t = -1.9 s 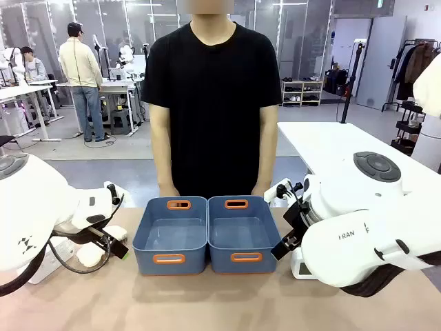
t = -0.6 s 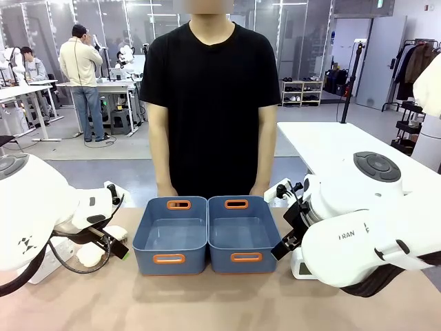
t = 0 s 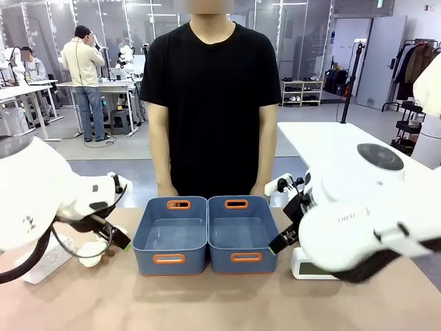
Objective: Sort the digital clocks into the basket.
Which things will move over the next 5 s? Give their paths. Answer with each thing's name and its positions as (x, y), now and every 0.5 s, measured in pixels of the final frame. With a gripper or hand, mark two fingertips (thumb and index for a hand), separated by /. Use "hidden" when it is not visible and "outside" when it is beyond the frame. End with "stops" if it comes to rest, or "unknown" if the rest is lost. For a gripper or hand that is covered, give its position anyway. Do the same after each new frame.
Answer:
white cloud plush toy: hidden (309, 233) (309, 233) (309, 233) (309, 233) (309, 233) (309, 233) (293, 212) (263, 168) (178, 218) (178, 232)
hand on the left: (177, 205)/(170, 212) (176, 205)/(170, 212) (177, 205)/(170, 212) (177, 205)/(170, 212) (178, 205)/(171, 212) (184, 203)/(177, 210) (198, 201)/(192, 208) (206, 202)/(200, 209) (194, 203)/(187, 210) (178, 203)/(171, 210) (167, 204)/(159, 211)
hand on the right: (251, 204)/(258, 211) (252, 204)/(258, 211) (252, 204)/(258, 211) (252, 204)/(258, 211) (252, 205)/(258, 212) (293, 192)/(300, 198) (292, 226)/(307, 238) (282, 207)/(291, 220) (253, 158)/(259, 174) (174, 205)/(172, 228) (170, 179)/(167, 191)
robot's left gripper: (127, 249)/(105, 234) (119, 211)/(105, 213) (18, 170)/(28, 195) outside outside outside outside outside outside outside (2, 237)/outside
robot's right gripper: (298, 235)/(275, 252) (294, 218)/(277, 221) (378, 211)/(377, 186) outside stops

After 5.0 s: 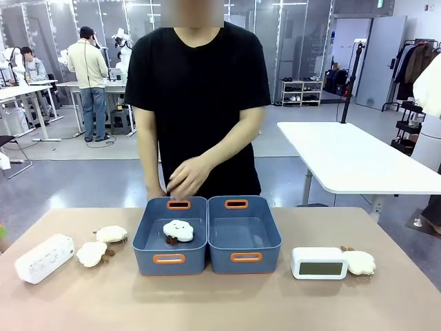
white cloud plush toy: (111, 234) (111, 234) (111, 234) (111, 234) (111, 234) (111, 234) (111, 234) (113, 234) (119, 232) (132, 195) (176, 214)
hand on the left: (167, 204)/(159, 211) (167, 203)/(160, 210) (168, 202)/(160, 209) (174, 201)/(166, 208) (201, 200)/(193, 208) (174, 205)/(158, 213) (148, 209)/(123, 219) (135, 220)/(108, 228) (132, 230)/(108, 237) (139, 192)/(124, 204) (186, 219)/(170, 226)
hand on the right: (170, 179)/(167, 191) (206, 188)/(207, 196) (243, 197)/(246, 202) (274, 204)/(279, 206) (271, 204)/(276, 207) (263, 204)/(269, 208) (255, 204)/(262, 209) (253, 203)/(259, 210) (251, 203)/(258, 210) (257, 201)/(263, 209) (260, 200)/(267, 208)
robot's left gripper: (2, 237)/outside (14, 241)/outside (24, 256)/(7, 242) (41, 258)/(21, 246) (48, 261)/(27, 250) (44, 265)/(39, 263) (47, 266)/(35, 261) stops

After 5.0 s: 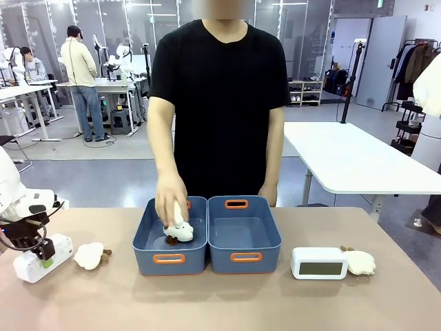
white digital clock: (43, 258) (43, 257) (28, 210) (79, 193) (187, 178) (227, 205) (238, 222) (250, 239) (252, 243) stops
white cloud plush toy: (178, 232) (182, 223) stops
white cloud plush toy: (176, 214) (176, 236) stops
white cloud plush toy: (358, 262) (358, 262) (358, 262) (358, 262) (358, 262) (358, 262) (358, 262) (358, 262) (358, 262) (358, 262) (348, 252)
hand on the left: (186, 219)/(170, 226) (196, 228)/(189, 246) (197, 166)/(195, 174) (178, 200)/(171, 207) (168, 199)/(161, 206) (177, 199)/(170, 206) (189, 196)/(182, 203) (200, 194)/(194, 201) (197, 195)/(190, 203) (186, 196)/(182, 205) (178, 196)/(173, 204)
hand on the right: (260, 200)/(267, 208) (272, 202)/(275, 206) (280, 204)/(285, 206) (255, 198)/(261, 205) (253, 197)/(260, 205) (255, 198)/(261, 206) (265, 200)/(270, 206) (274, 201)/(278, 206) (307, 203)/(316, 214) (323, 223)/(344, 234) (322, 233)/(343, 238)
robot's left gripper: (48, 267)/(36, 261) (47, 264)/(36, 259) (33, 221)/(20, 217) (89, 198)/(78, 193) (194, 183)/(183, 179) (235, 207)/(222, 203) (245, 217)/(223, 212) (243, 206)/(218, 201) (203, 195)/(180, 197) (71, 199)/(65, 218) outside

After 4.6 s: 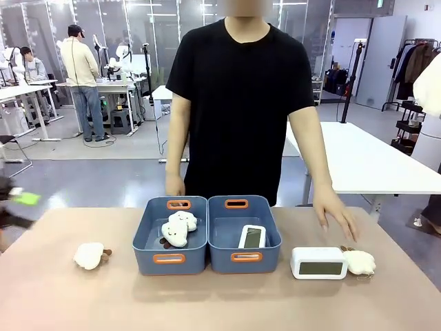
white cloud plush toy: (358, 262) (345, 249) (332, 237) (275, 207) (218, 177) (178, 218) (181, 226) stops
hand on the left: (184, 197)/(180, 205) (177, 196)/(171, 203) (170, 195)/(163, 201) (165, 198)/(156, 204) (160, 200)/(149, 208) (151, 201)/(143, 207) (153, 201)/(143, 207) (173, 201)/(167, 209) (178, 203)/(172, 210) (182, 204)/(176, 210) (184, 204)/(178, 210)
hand on the right: (325, 228)/(349, 239) (321, 234)/(342, 238) (316, 239)/(335, 238) (265, 202)/(274, 208) (213, 165)/(214, 177) (158, 217)/(166, 223) (160, 221)/(170, 230) (233, 172)/(228, 177) (248, 186)/(248, 190) (264, 199)/(268, 203) (269, 202)/(274, 206)
robot's left gripper: (41, 204)/(38, 225) outside outside stops
robot's right gripper: outside outside outside outside outside outside (413, 191)/(421, 200) (338, 209)/(349, 225) (328, 236)/(333, 259) (328, 232)/(334, 256) (314, 236)/(320, 260)

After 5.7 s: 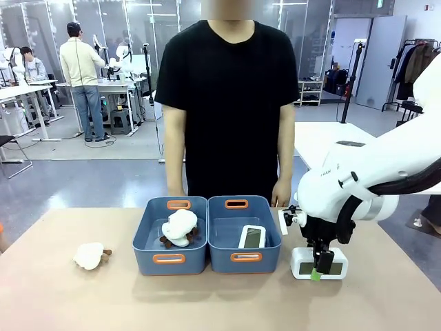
white digital clock: (319, 263) (321, 258) (322, 228) (271, 182) (260, 197) (365, 180) (364, 190) (313, 187) (280, 201) (247, 214) (238, 220)
white cloud plush toy: (181, 224) (181, 224) (181, 224) (181, 224) (182, 224) (185, 226) (187, 229) stops
white cloud plush toy: (91, 256) (91, 256) (91, 256) (91, 256) (125, 236) (187, 228) (186, 231) (189, 235) stops
hand on the left: (185, 203)/(178, 210) (168, 198)/(160, 208) (110, 201)/(97, 209) (113, 248)/(84, 253) (132, 232)/(118, 247) (194, 216)/(186, 232) (200, 222)/(192, 233) (179, 194)/(168, 206) (171, 199)/(162, 209) (163, 204)/(155, 212) (172, 204)/(164, 211)
hand on the right: (273, 203)/(278, 207) (276, 205)/(282, 208) (269, 205)/(275, 209) (240, 201)/(247, 208) (239, 198)/(246, 206) (247, 199)/(253, 207) (265, 199)/(268, 205) (276, 198)/(277, 203) (265, 197)/(268, 203) (254, 196)/(259, 203) (259, 199)/(265, 205)
robot's right gripper: (310, 260)/(314, 277) (315, 266)/(317, 275) (315, 230)/(316, 241) (264, 185)/(264, 194) (239, 197)/(235, 206) (343, 173)/(340, 178) (382, 196)/(381, 202) (291, 181)/(291, 188) (235, 203)/(232, 212) (235, 214)/(231, 224) (238, 209)/(232, 223)

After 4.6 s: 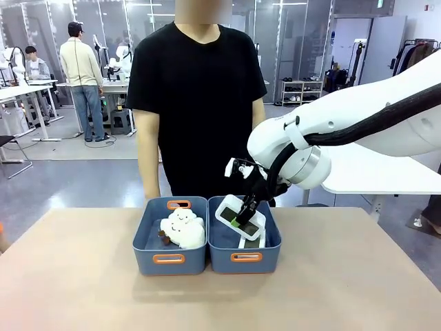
white digital clock: (240, 217) (238, 221) (235, 225) stops
hand on the left: (161, 205)/(154, 213) (174, 203)/(167, 211) (188, 201)/(181, 209) (193, 201)/(186, 208) (188, 201)/(181, 208) (174, 201)/(167, 208) (170, 201)/(163, 208) (173, 202)/(166, 209) (176, 203)/(170, 210) stops
hand on the right: (252, 196)/(258, 203) (260, 200)/(266, 206) (269, 203)/(275, 208) (271, 204)/(277, 209) (263, 204)/(270, 209) (250, 202)/(257, 209) (247, 201)/(254, 209) (248, 202)/(255, 210) (252, 203)/(259, 210) stops
robot's right gripper: (237, 214)/(233, 227) (240, 205)/(234, 220) (246, 202)/(240, 216) (245, 202)/(238, 217) (249, 193)/(242, 207) (294, 187)/(288, 185) (387, 217)/(383, 194) (432, 248)/(431, 218) stops

